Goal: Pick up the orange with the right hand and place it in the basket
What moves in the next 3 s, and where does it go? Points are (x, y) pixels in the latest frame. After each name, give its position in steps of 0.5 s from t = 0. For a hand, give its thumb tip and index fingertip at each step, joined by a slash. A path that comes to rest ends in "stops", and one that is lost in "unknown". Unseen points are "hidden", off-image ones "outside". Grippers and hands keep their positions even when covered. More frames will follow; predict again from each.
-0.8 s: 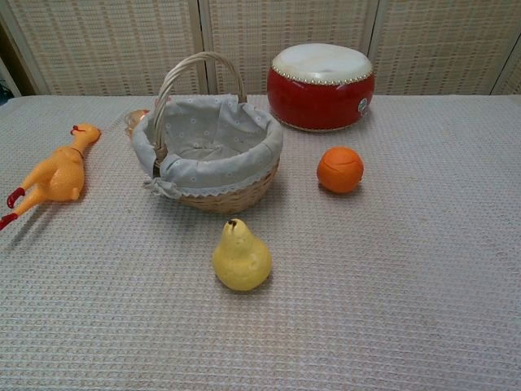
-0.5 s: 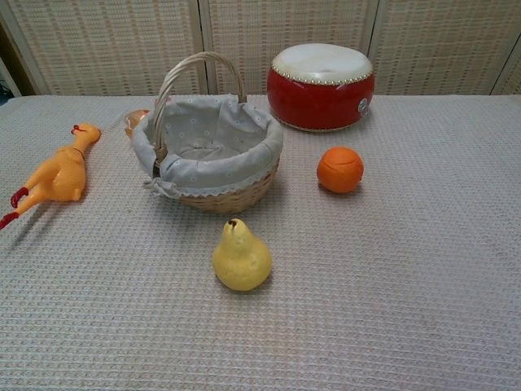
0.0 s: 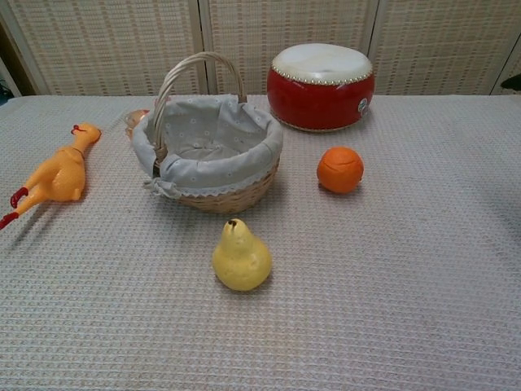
orange: (340, 169) (340, 169) (340, 169) (323, 130) (287, 97) (250, 99) (223, 142)
right robot hand: (519, 171)/(501, 85) (366, 191)/(357, 121) (323, 200)/(321, 137) (300, 148)/(303, 89) (260, 111)/(266, 56) (224, 112)/(229, 40) (228, 114)/(231, 22)

